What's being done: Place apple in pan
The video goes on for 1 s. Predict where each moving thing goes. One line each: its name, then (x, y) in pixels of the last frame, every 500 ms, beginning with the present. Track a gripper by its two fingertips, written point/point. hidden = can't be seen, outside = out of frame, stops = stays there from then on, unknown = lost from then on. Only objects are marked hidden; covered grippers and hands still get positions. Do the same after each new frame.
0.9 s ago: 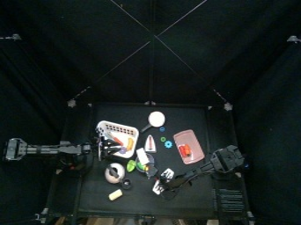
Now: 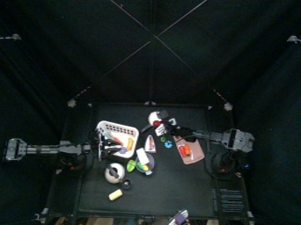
red apple: (157, 124) (158, 112) (157, 114)
right gripper: (155, 127)/(157, 121) (155, 115)/(158, 110) (154, 117)/(158, 112)

